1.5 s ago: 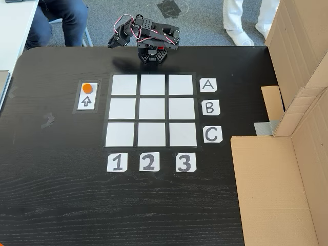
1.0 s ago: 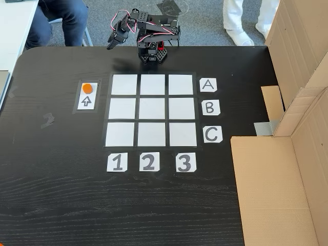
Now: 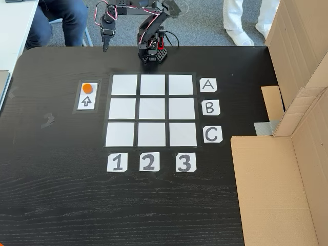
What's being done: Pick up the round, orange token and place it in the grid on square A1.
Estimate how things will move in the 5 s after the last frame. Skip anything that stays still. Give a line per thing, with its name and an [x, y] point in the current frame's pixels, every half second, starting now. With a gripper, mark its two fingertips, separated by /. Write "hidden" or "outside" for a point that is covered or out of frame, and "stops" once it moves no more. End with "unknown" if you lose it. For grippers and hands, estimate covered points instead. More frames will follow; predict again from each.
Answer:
round orange token: [88, 89] [88, 89] [88, 89] [88, 89] [88, 89] [88, 89] [88, 89] [88, 89] [88, 89] [87, 87] [82, 80]
gripper: [104, 46]/[103, 37] [99, 53]/[98, 45] [88, 66]/[87, 58] [85, 79]/[84, 70] [89, 85]/[88, 76] [90, 86]/[90, 78] [90, 88]/[89, 79] [88, 89]/[87, 80] [88, 89]/[87, 82] [88, 89]/[88, 84] [84, 85]/[84, 79]

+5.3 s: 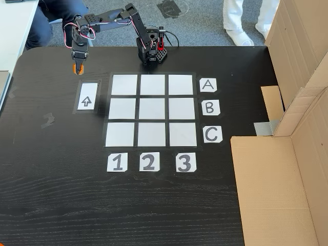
round orange token: [78, 69] [90, 57] [113, 62] [122, 67] [122, 73] [122, 78] [122, 81] stops
gripper: [79, 73]/[80, 67] [90, 60]/[89, 55] [113, 64]/[111, 59] [123, 68]/[120, 63] [123, 75]/[120, 70] [123, 79]/[119, 75] [123, 83]/[119, 78] [125, 84]/[121, 80] [125, 84]/[120, 80] [123, 84]/[116, 77] [111, 77]/[105, 70]

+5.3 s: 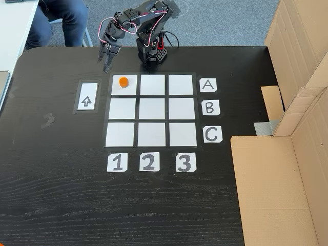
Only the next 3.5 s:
gripper: [101, 67]/[97, 59] [88, 33]/[85, 25] [95, 15]/[96, 9] [105, 22]/[105, 20] [109, 40]/[110, 39] [109, 45]/[109, 45] stops

